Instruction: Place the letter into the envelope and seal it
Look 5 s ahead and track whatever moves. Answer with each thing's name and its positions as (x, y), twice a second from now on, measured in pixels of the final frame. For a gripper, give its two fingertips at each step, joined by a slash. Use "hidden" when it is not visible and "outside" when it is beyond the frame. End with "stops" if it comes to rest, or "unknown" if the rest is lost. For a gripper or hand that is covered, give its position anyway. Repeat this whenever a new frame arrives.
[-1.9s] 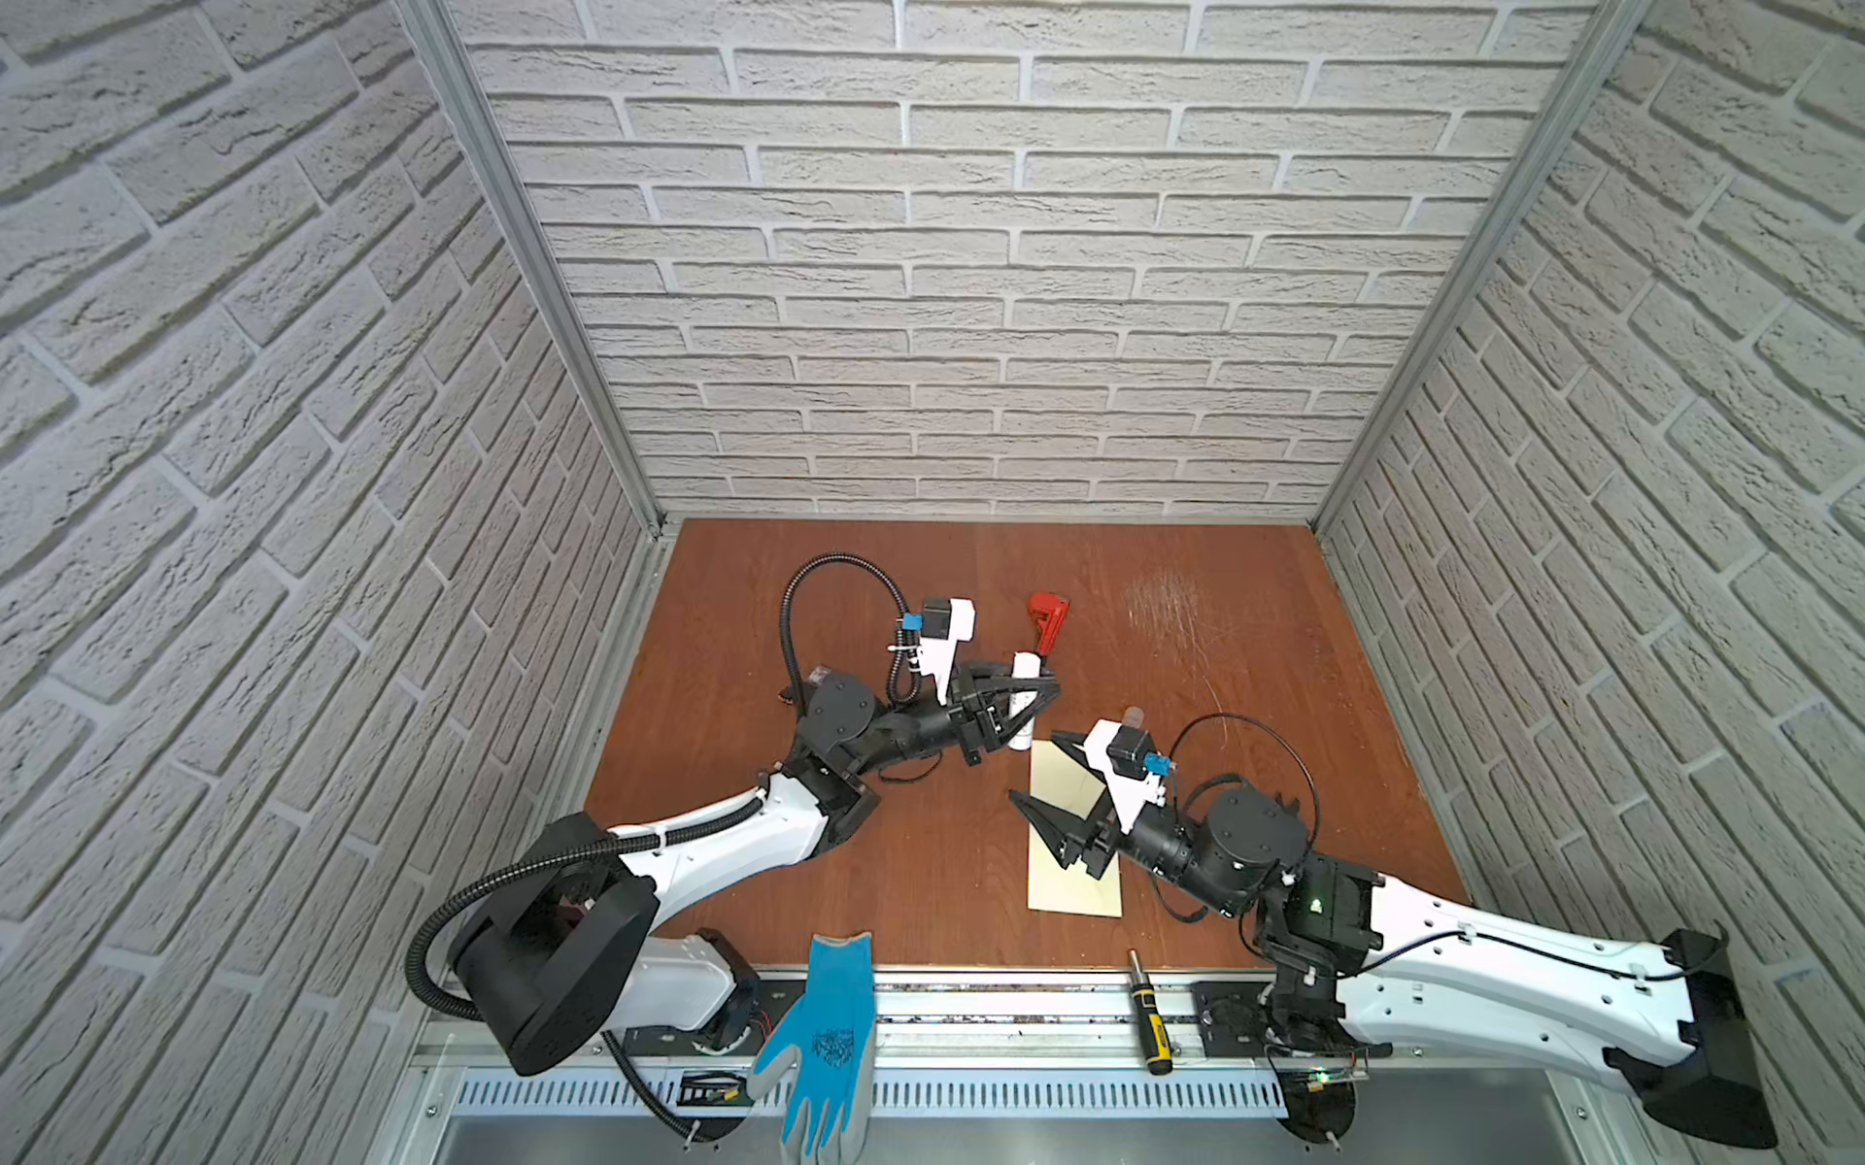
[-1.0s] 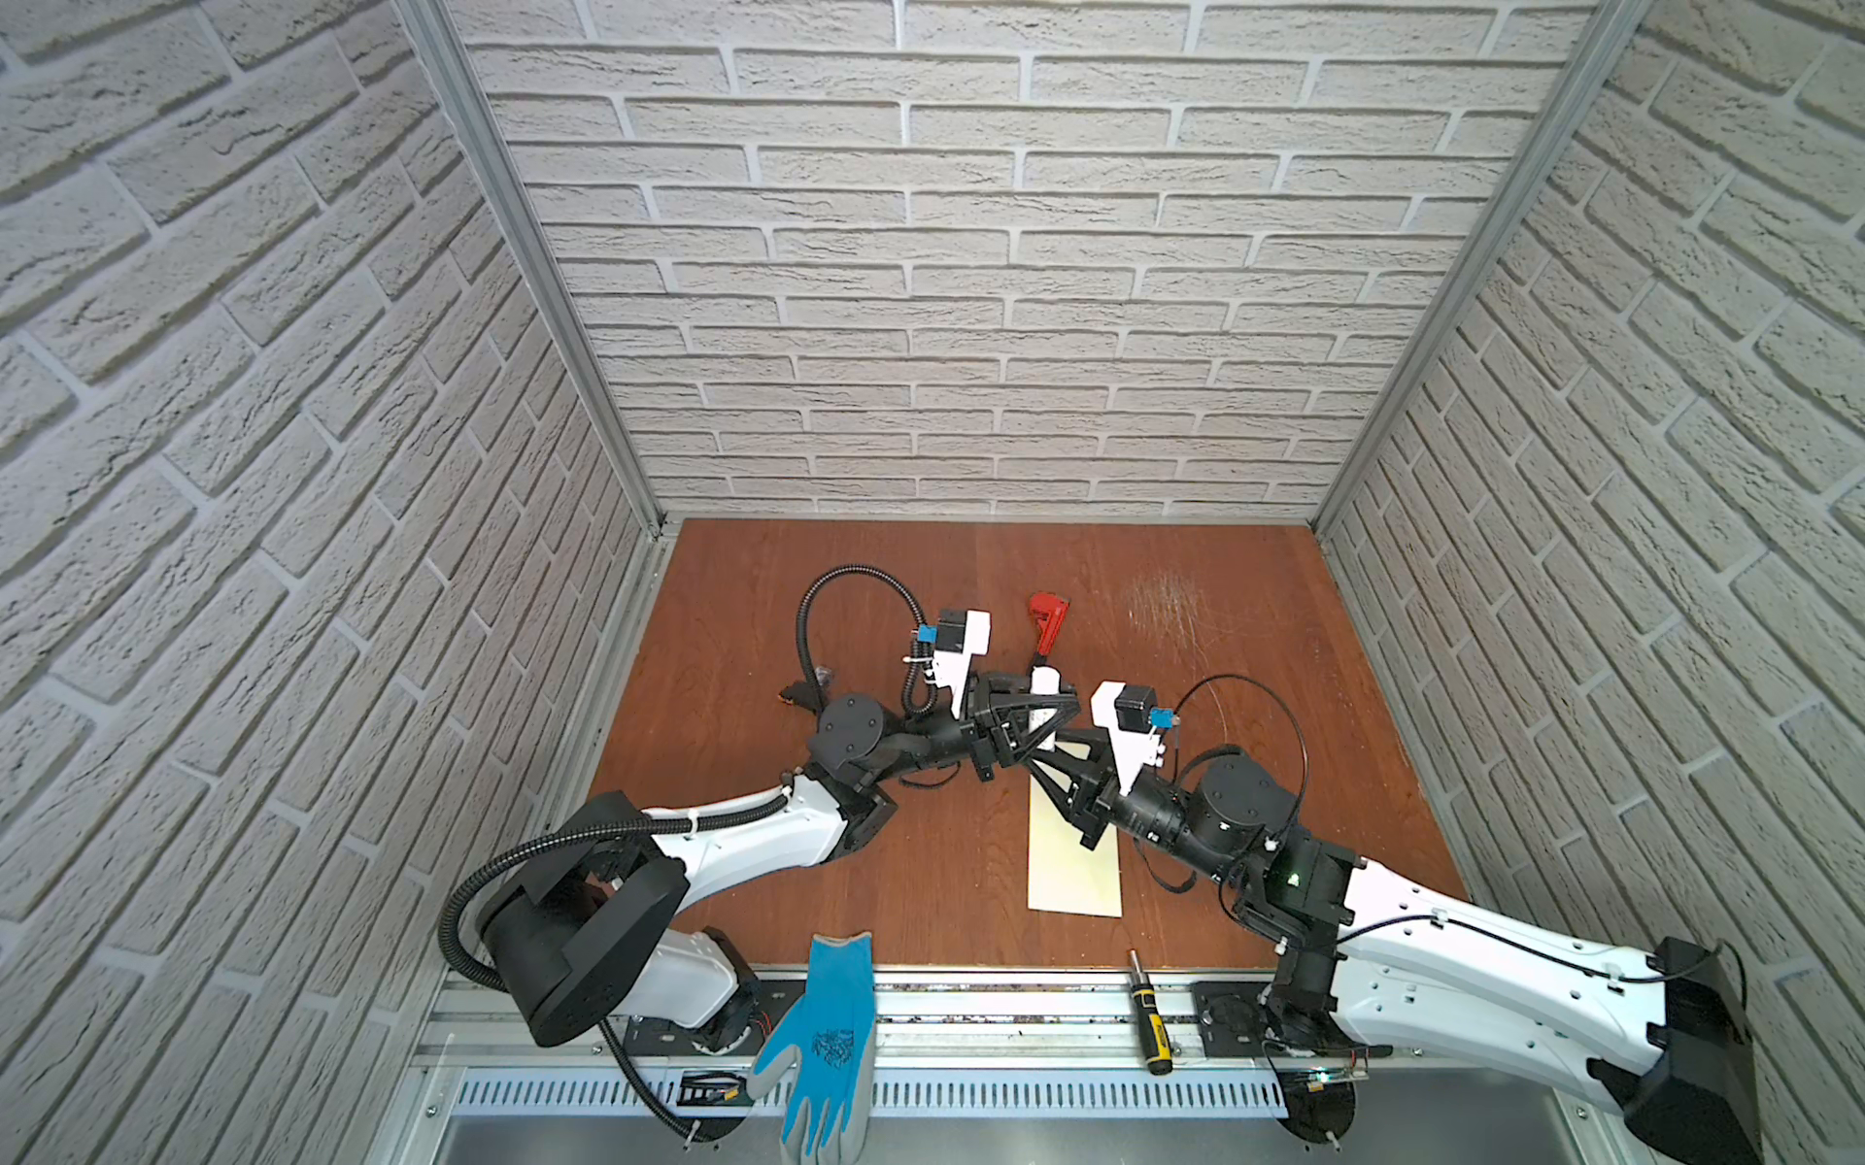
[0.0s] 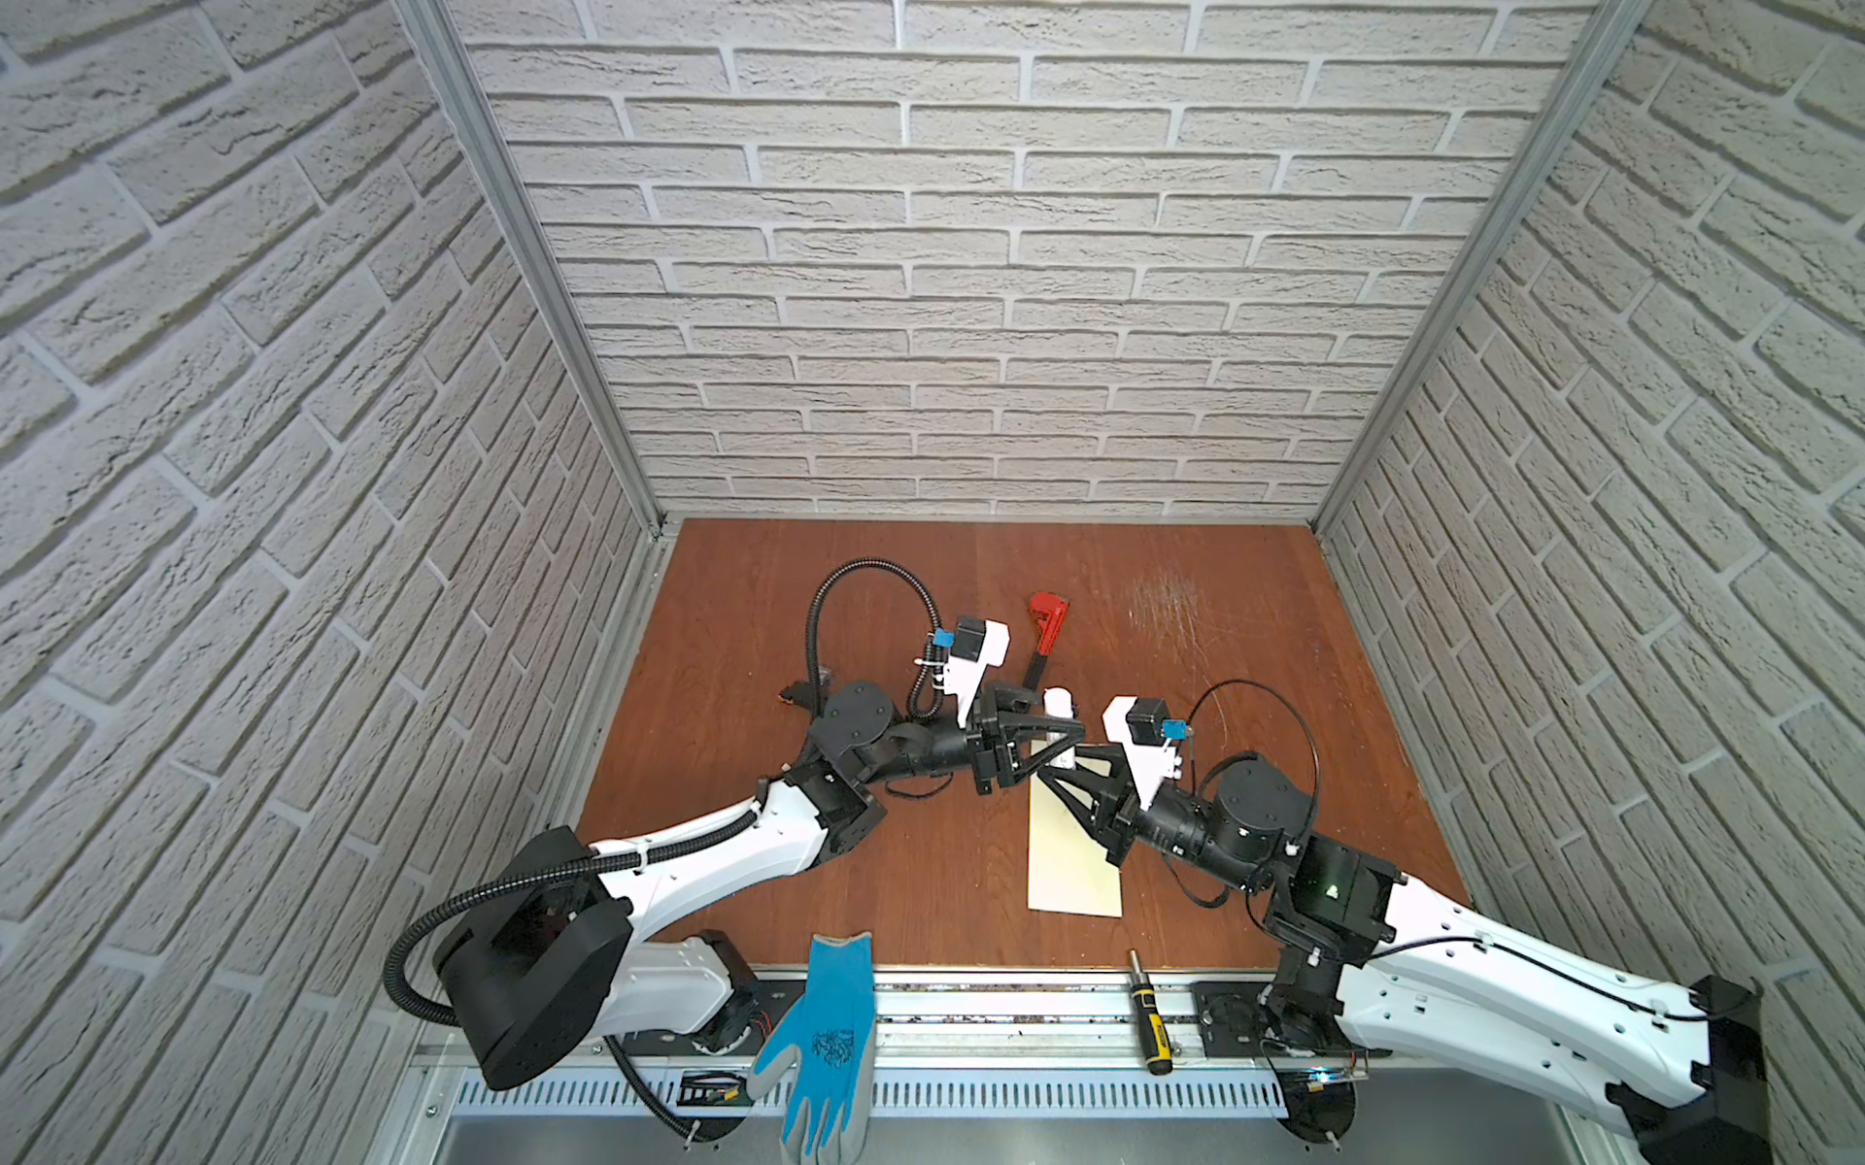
white glue stick: (1061, 734) (1056, 739) (1055, 734) (1055, 734) (1055, 731) (1046, 716) (1037, 702) (1005, 702) (1020, 719) (1048, 704) (1059, 697)
left gripper: (1078, 725)/(1084, 734) (1073, 728)/(1079, 736) (1073, 716)/(1081, 725) (1075, 714)/(1084, 722) (1075, 714)/(1084, 722) (1065, 698)/(1075, 706) (1055, 682)/(1067, 690) (1020, 676)/(1032, 684) (1040, 696)/(1049, 705) (1069, 683)/(1078, 692) (1079, 677)/(1088, 686)
right gripper: (1037, 772)/(1061, 751) (1040, 784)/(1068, 751) (1040, 789)/(1069, 757) (1038, 783)/(1069, 757) (1040, 778)/(1067, 757) (1035, 754)/(1059, 741) (1029, 731)/(1052, 725) (1037, 766)/(1090, 737) (1072, 807)/(1107, 757) (1038, 807)/(1068, 751) (1041, 759)/(1073, 726)

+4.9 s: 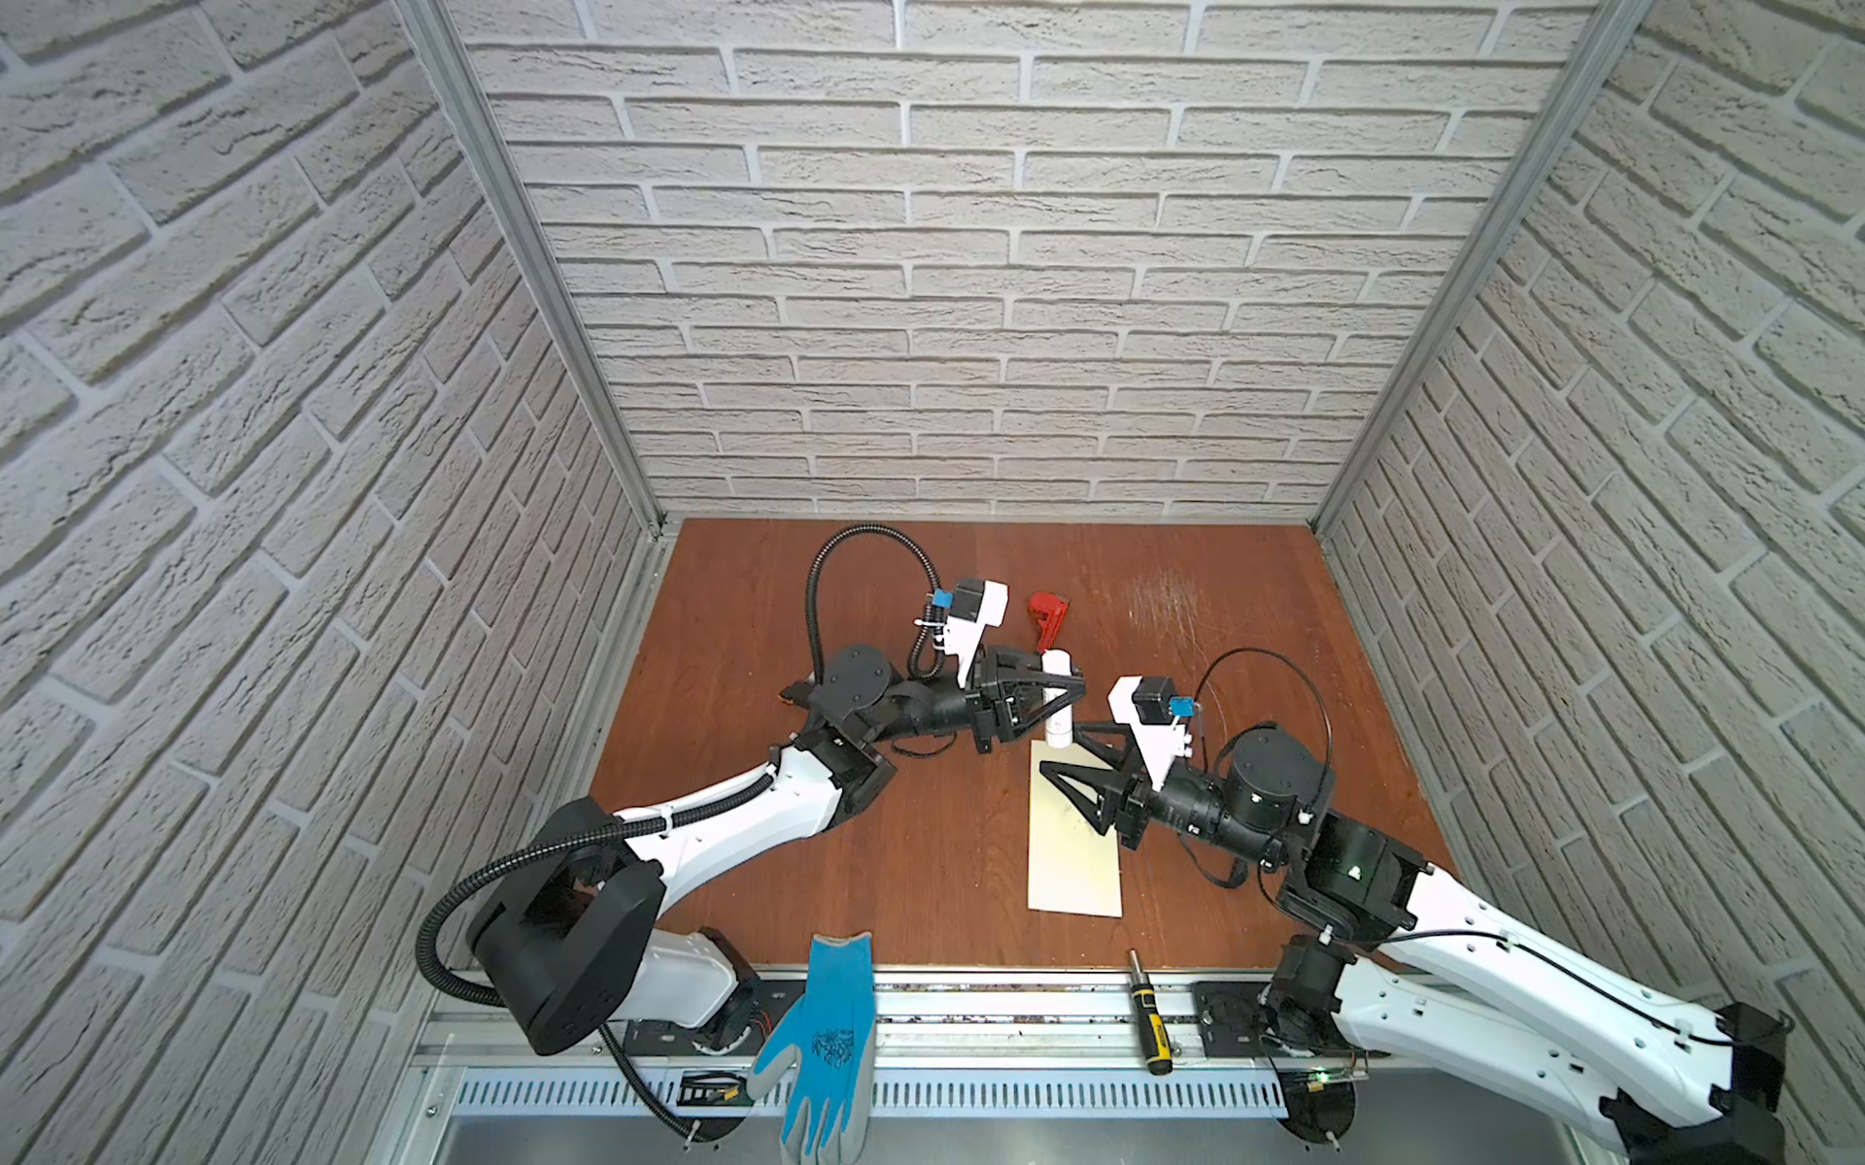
white glue stick: (1058, 699) (1064, 690) (1065, 682) (1072, 671) (1068, 646) (1024, 637) (1016, 645) (1034, 658) (1044, 660) stops
left gripper: (1078, 679)/(1087, 687) (1084, 673)/(1090, 682) (1086, 664)/(1093, 672) (1092, 651)/(1103, 657) (1086, 626)/(1100, 634) (1041, 615)/(1054, 621) (1036, 622)/(1046, 628) (1055, 634)/(1064, 642) (1065, 637)/(1073, 645) stops
right gripper: (1040, 763)/(1072, 728) (1043, 743)/(1075, 719) (1048, 730)/(1077, 711) (1057, 713)/(1083, 700) (1058, 682)/(1082, 673) (1081, 699)/(1124, 677) (1065, 728)/(1109, 690) (1032, 731)/(1068, 691) (1027, 719)/(1061, 686) (1035, 710)/(1067, 684) (1043, 700)/(1073, 682)

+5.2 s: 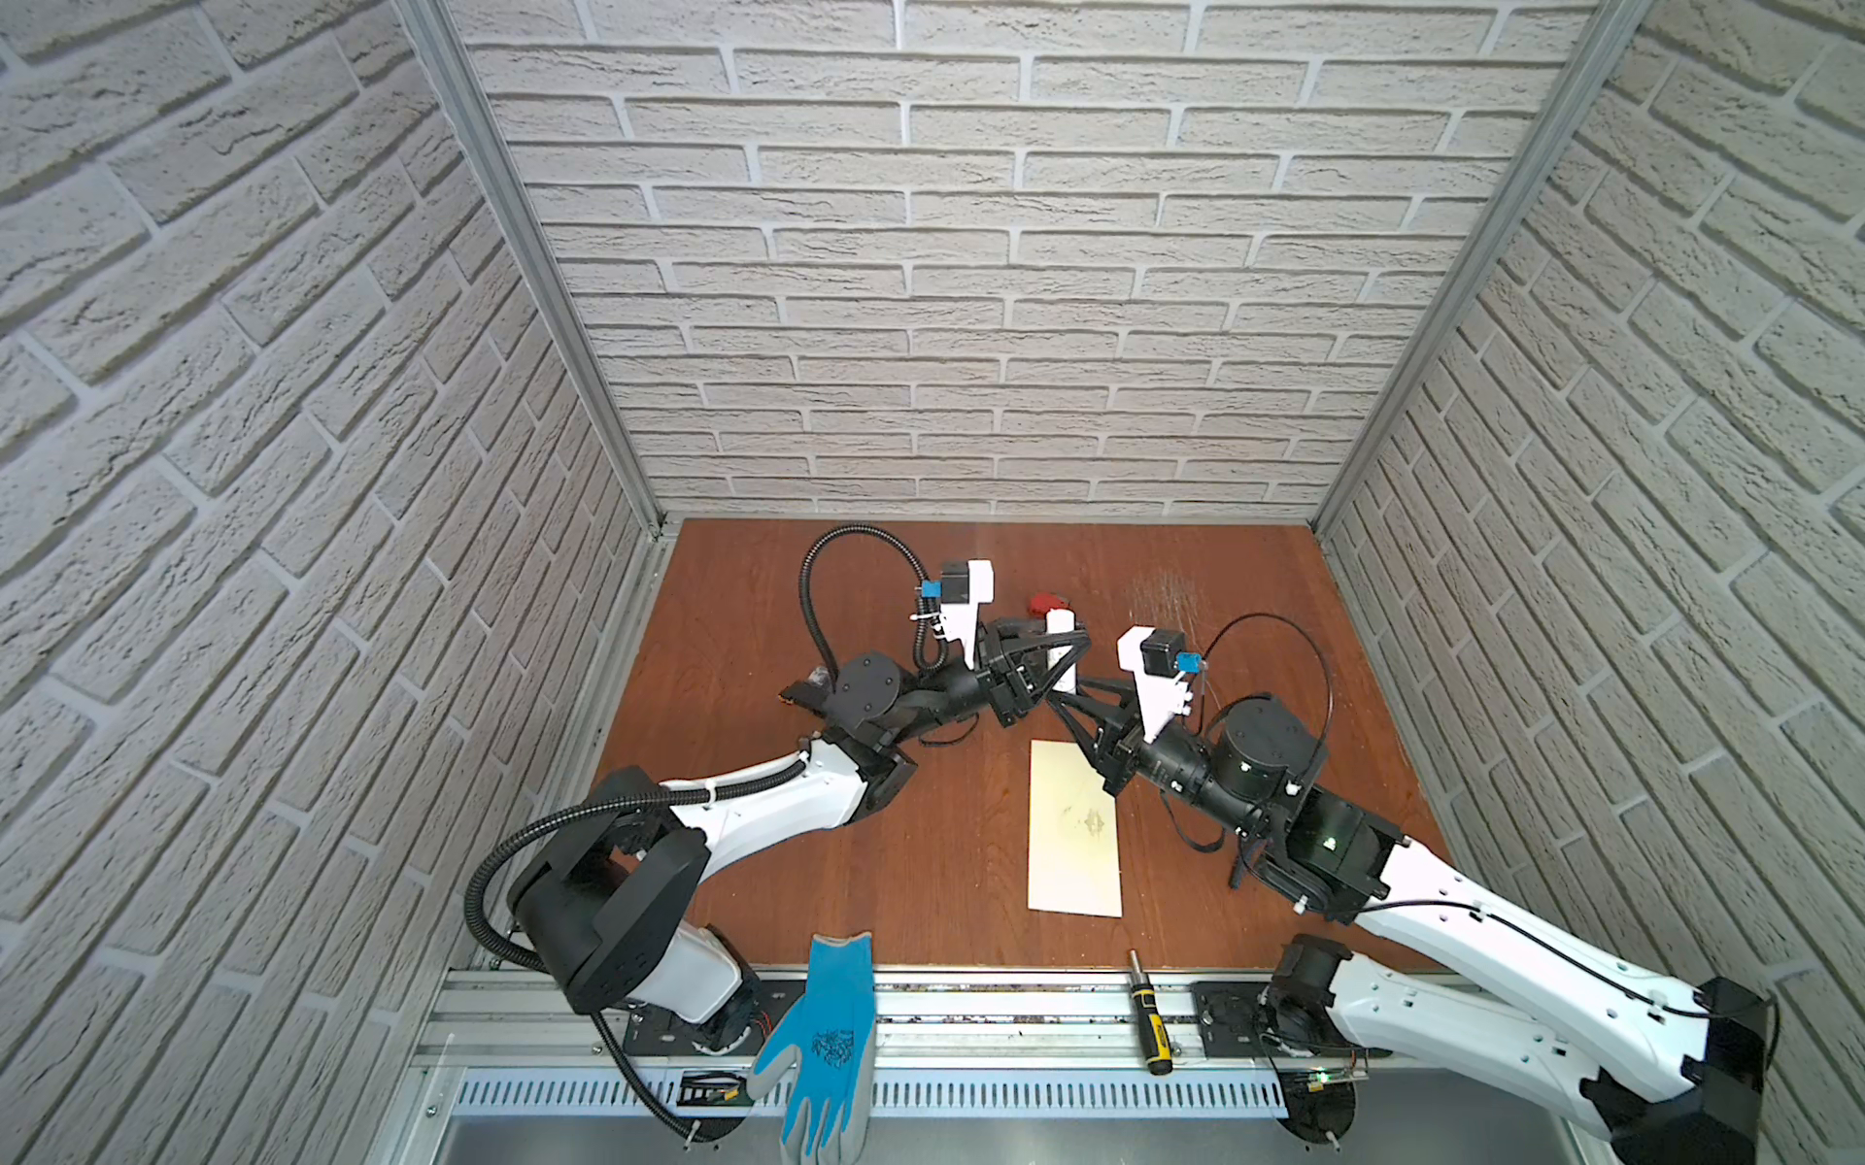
white glue stick: (1061, 655) (1059, 645) (1055, 635) (1025, 635) stops
left gripper: (1081, 632)/(1090, 641) (1078, 623)/(1090, 632) (1073, 614)/(1087, 623) (1043, 609)/(1054, 616) (1043, 612)/(1049, 621) (1045, 619)/(1053, 626) stops
right gripper: (1046, 696)/(1075, 682) (1048, 683)/(1075, 671) (1051, 673)/(1079, 662) (1066, 710)/(1119, 671) (1033, 736)/(1074, 687) (1012, 720)/(1053, 680) (1002, 707)/(1040, 675) (1012, 690)/(1041, 670) (1018, 690)/(1044, 672) (1023, 687)/(1046, 670) (1024, 675)/(1047, 662)

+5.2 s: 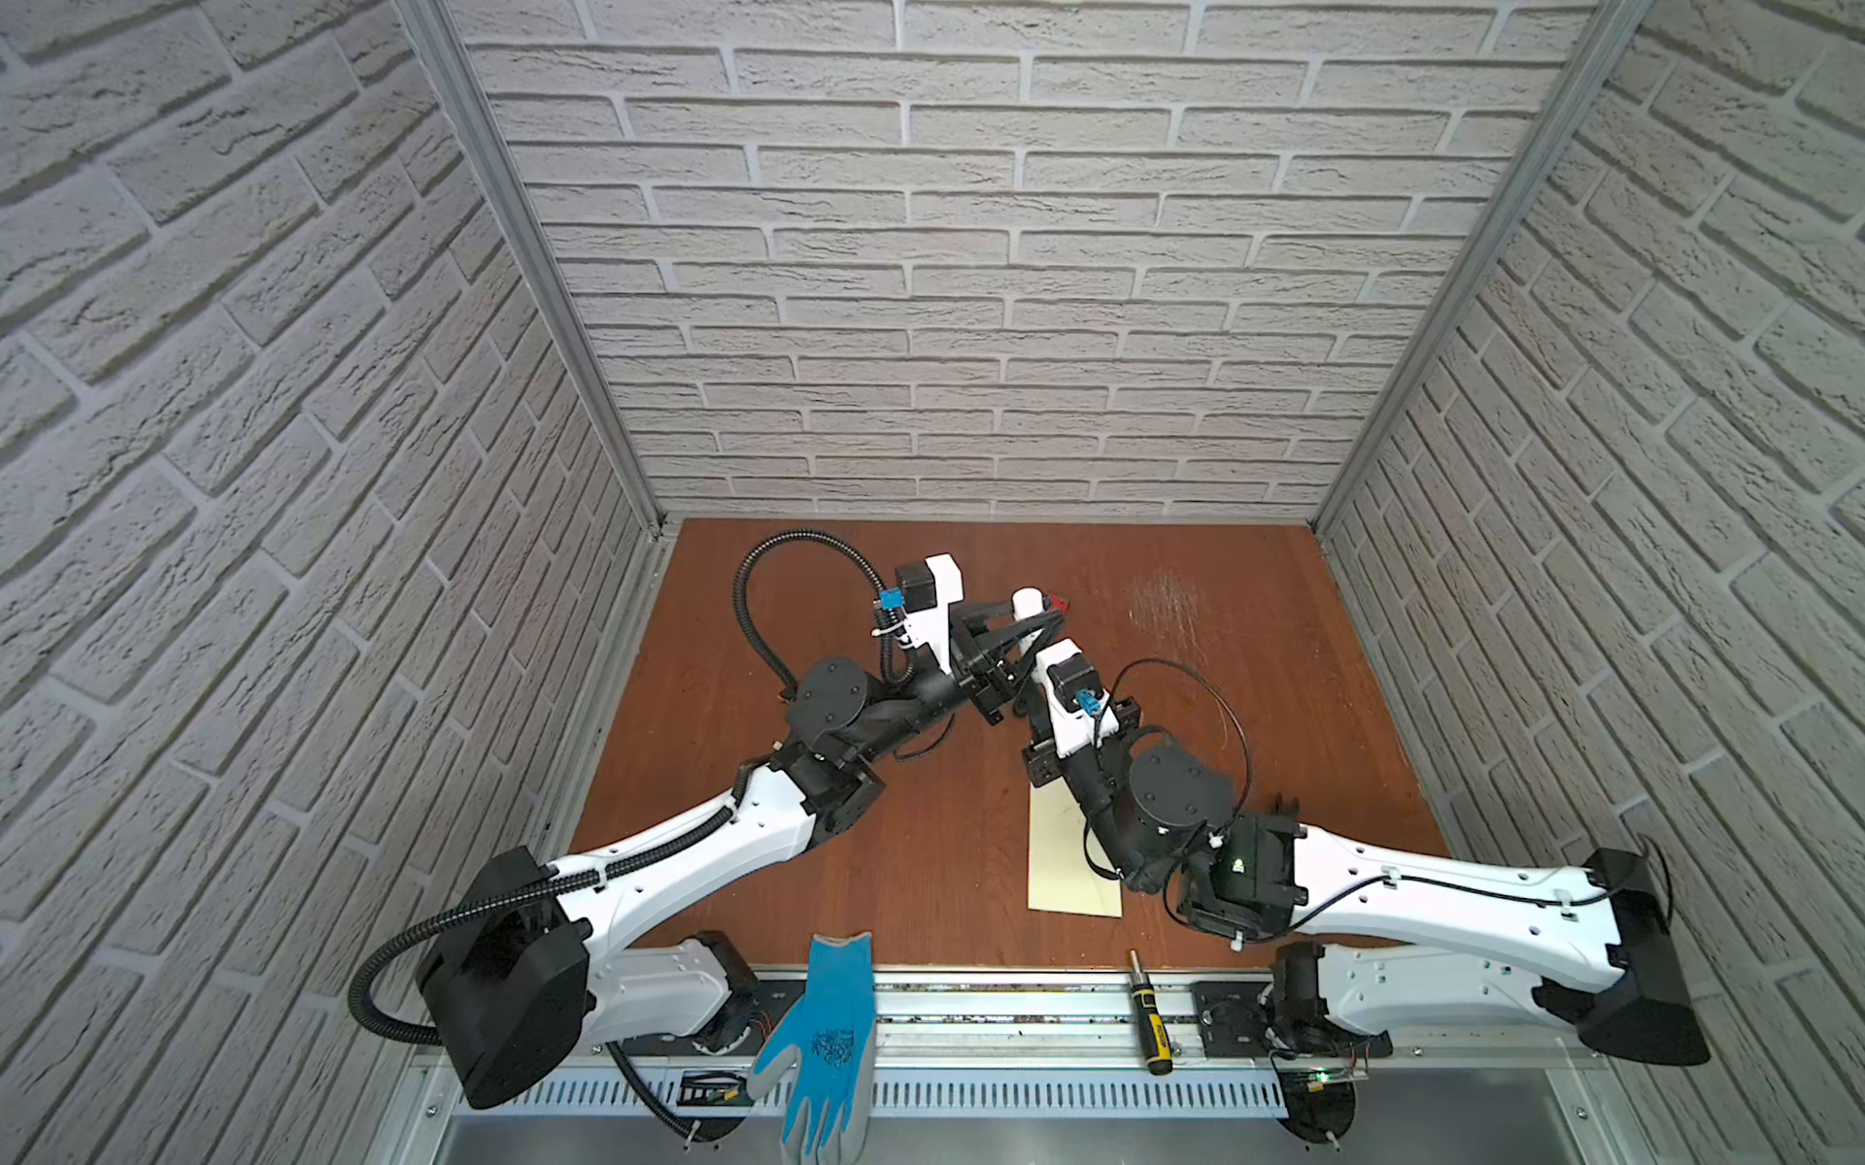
white glue stick: (1032, 629) (1014, 682) (1014, 749) (1034, 765) (1054, 782) (1064, 777) (1049, 731) (1043, 702) (1069, 708) stops
left gripper: (1049, 612)/(1061, 620) (1035, 661)/(1046, 670) (1029, 743)/(1043, 751) (1047, 758)/(1062, 770) (1065, 774)/(1081, 790) (1073, 768)/(1092, 783) (1061, 718)/(1078, 728) (1061, 679)/(1072, 687) (1087, 684)/(1099, 693) (1090, 690)/(1101, 699) (1094, 699)/(1106, 708)
right gripper: (1023, 667)/(1046, 655) (1058, 699)/(1110, 673) (1169, 696)/(1218, 684) (1152, 707)/(1184, 688) (1135, 718)/(1151, 691) (1115, 722)/(1127, 696) (1090, 732)/(1113, 708) (1061, 757)/(1087, 716) (1049, 749)/(1081, 716) (1061, 749)/(1084, 725) (1065, 750)/(1086, 728)

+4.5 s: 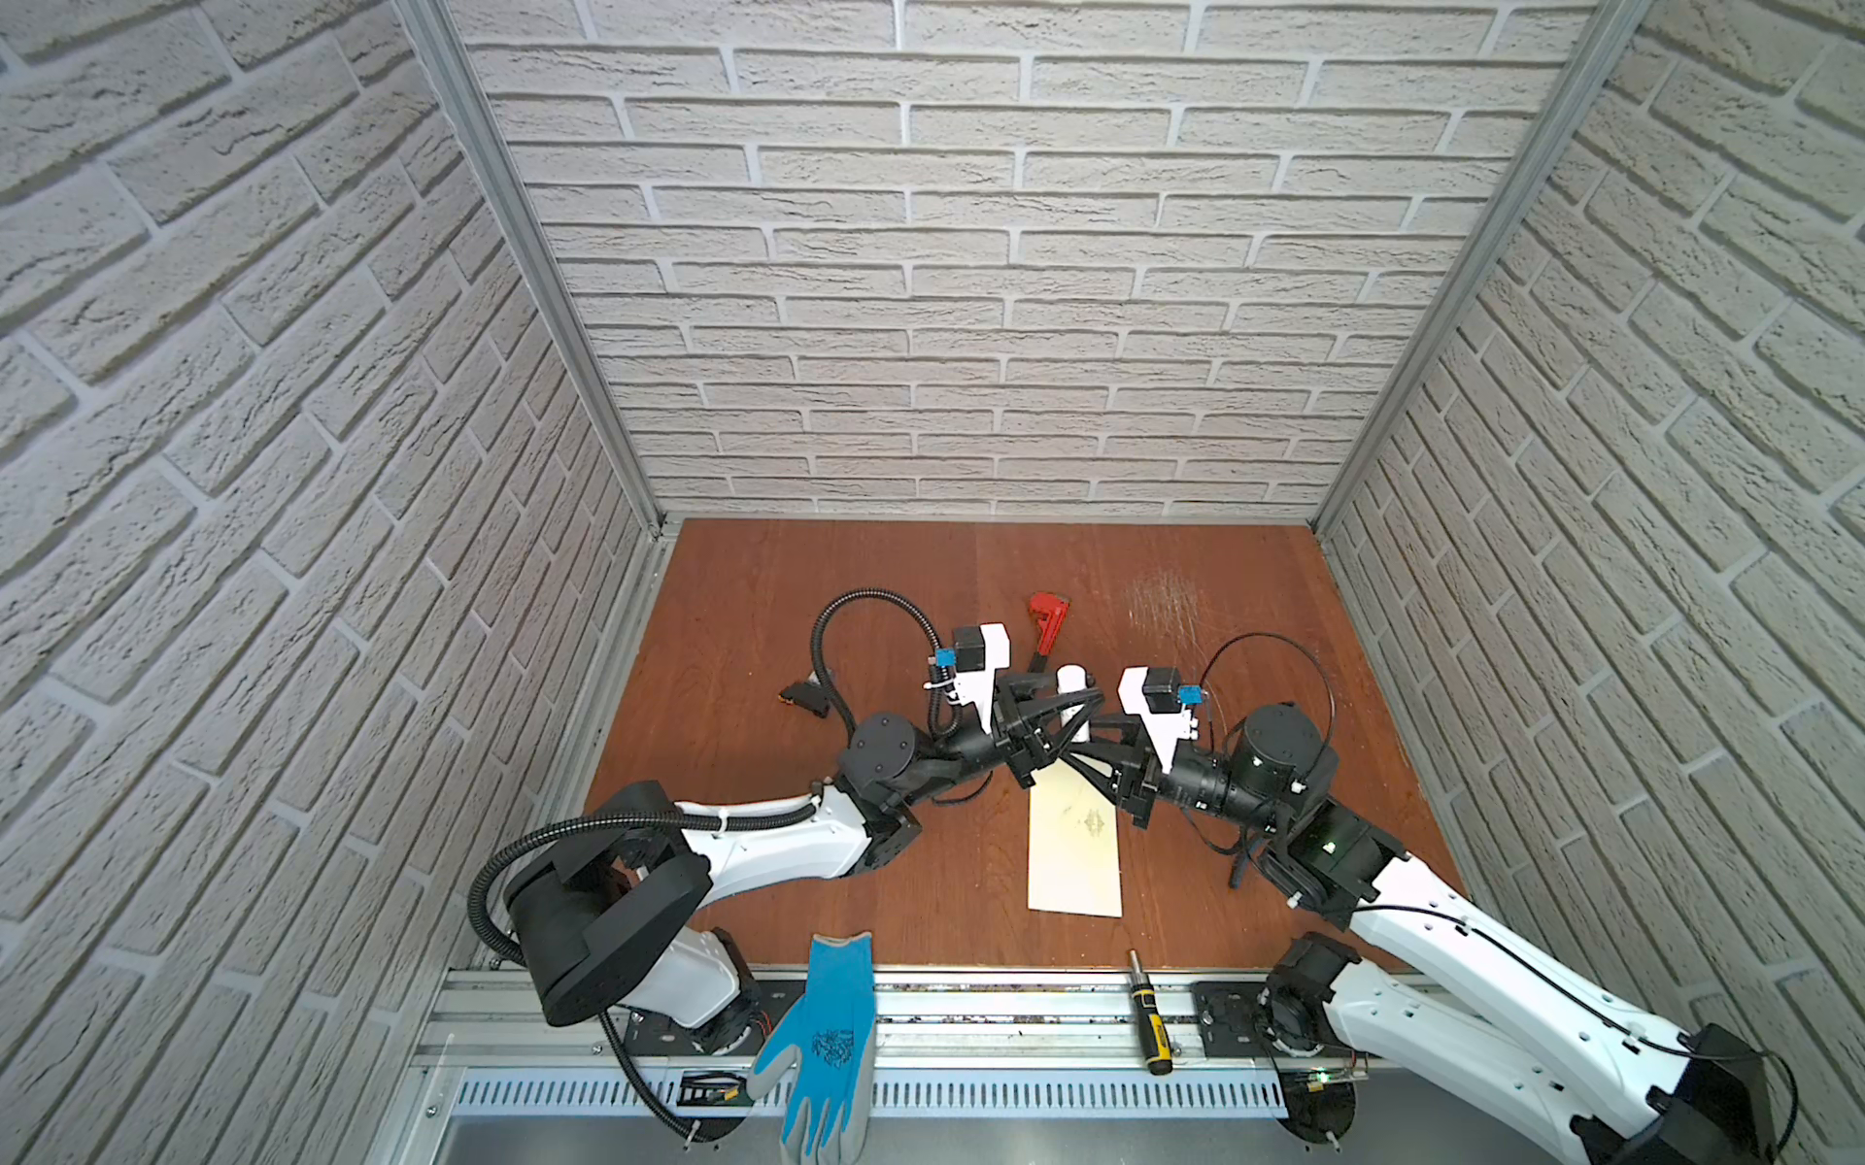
white glue stick: (1072, 711) (1075, 712) (1078, 714) (1078, 716) (1034, 696) (1023, 715) (1023, 746) (1023, 777) stops
left gripper: (1090, 690)/(1101, 699) (1094, 699)/(1106, 708) (1099, 708)/(1110, 716) (1099, 710)/(1110, 719) (1057, 687)/(1068, 696) (1042, 708)/(1055, 718) (1037, 741)/(1051, 753) (1033, 774)/(1047, 788) stops
right gripper: (1061, 749)/(1084, 725) (1065, 750)/(1086, 728) (1069, 751)/(1087, 731) (1067, 758)/(1087, 729) (1085, 762)/(1117, 723) (1096, 747)/(1131, 718) (1104, 726)/(1139, 712) (1112, 706)/(1147, 706) stops

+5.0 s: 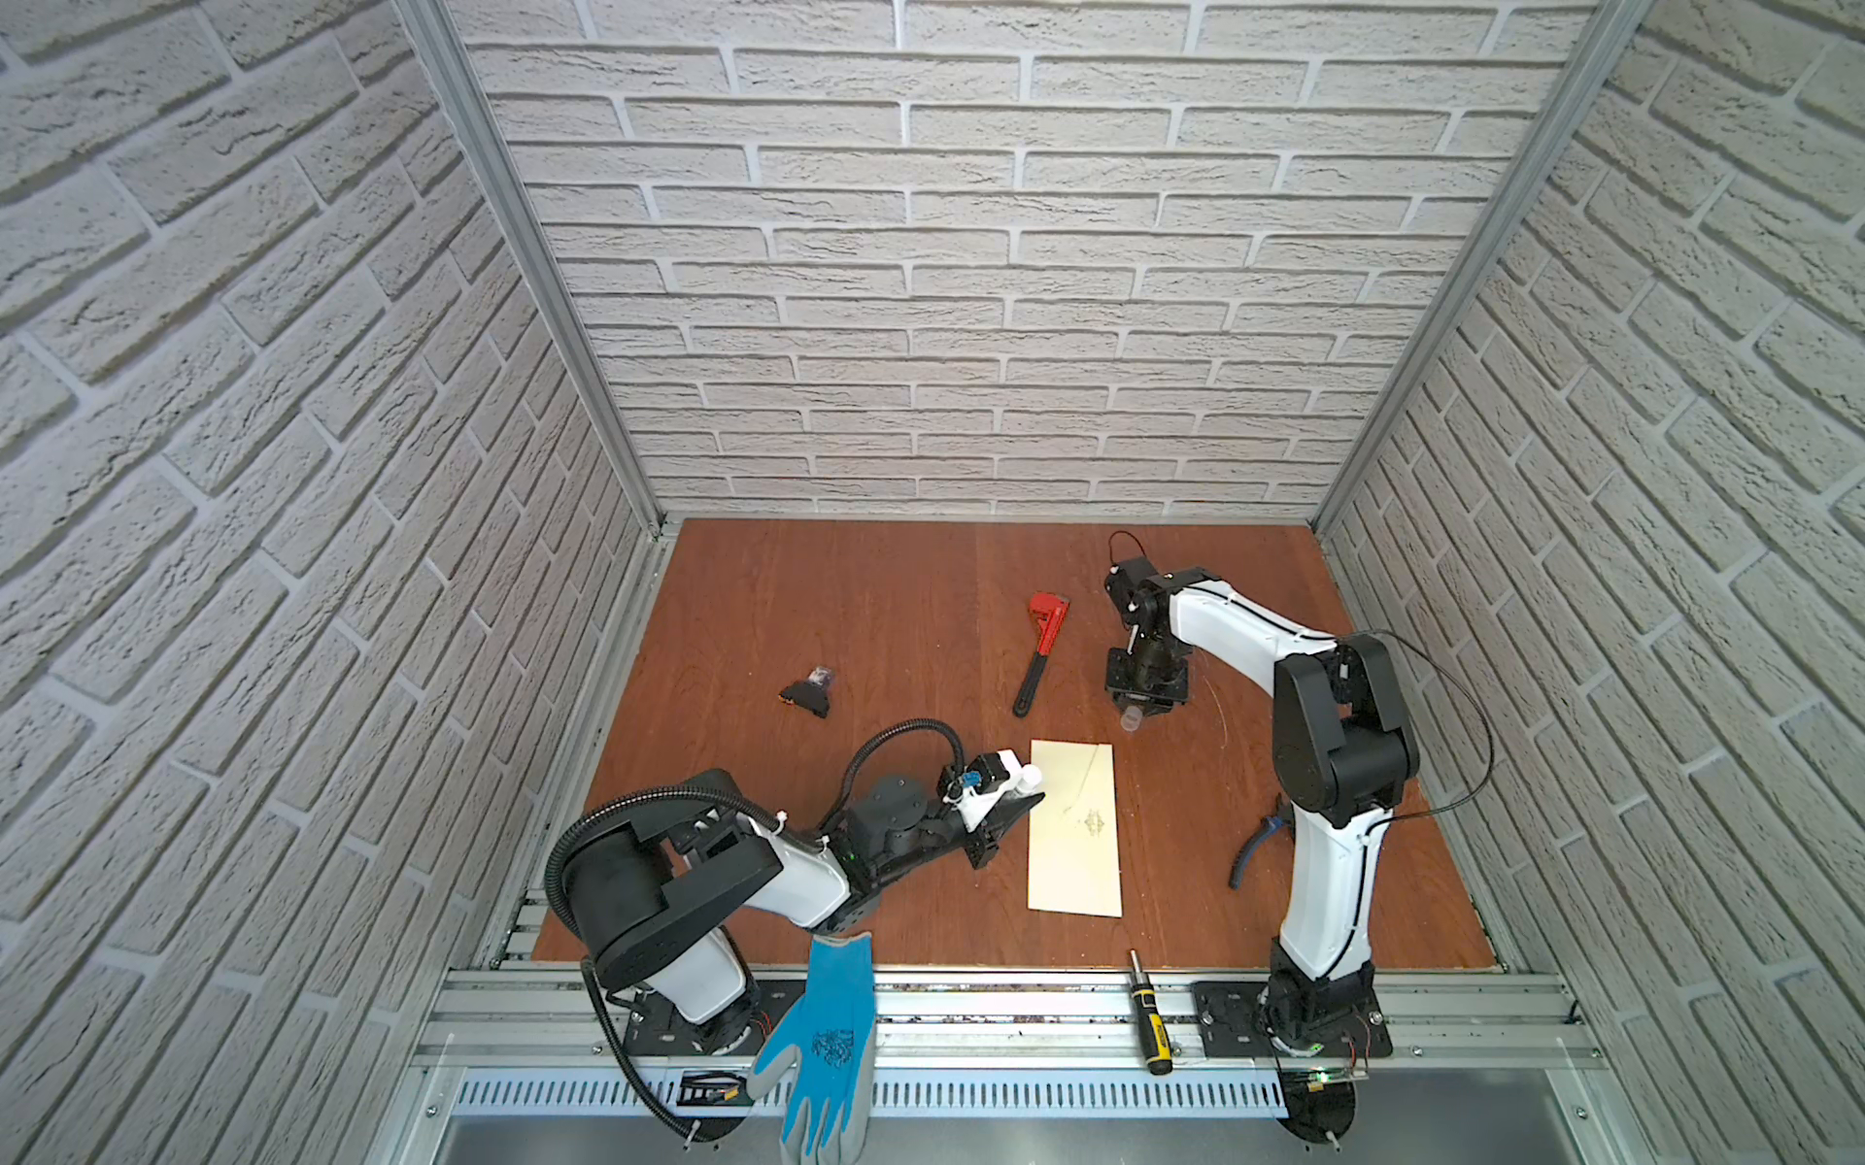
white glue stick: (1023, 783) (1021, 783) (1016, 782) (998, 784) (992, 795) (999, 811) (1004, 824) (1005, 827) stops
small translucent cap: (1131, 716) (1129, 716) (1128, 707) (1107, 719) (1072, 769) (1054, 798) (1043, 807) (1037, 810) (1034, 813) (1028, 819) (1023, 824)
left gripper: (1032, 781)/(1046, 795) (1030, 781)/(1045, 795) (1025, 780)/(1040, 794) (1001, 779)/(1019, 796) (992, 788)/(1010, 807) (999, 801)/(1016, 821) (1006, 812)/(1022, 832) (1008, 815)/(1023, 836) (1007, 818)/(1021, 839) stops
right gripper: (1116, 711)/(1145, 714) (1116, 711)/(1142, 714) (1117, 701)/(1139, 705) (1100, 711)/(1117, 721) (1066, 761)/(1081, 776) (1048, 789)/(1063, 807) (1037, 799)/(1052, 816) (1032, 801)/(1046, 818) (1028, 804)/(1043, 822) (1023, 810)/(1037, 827) (1017, 815)/(1032, 833)

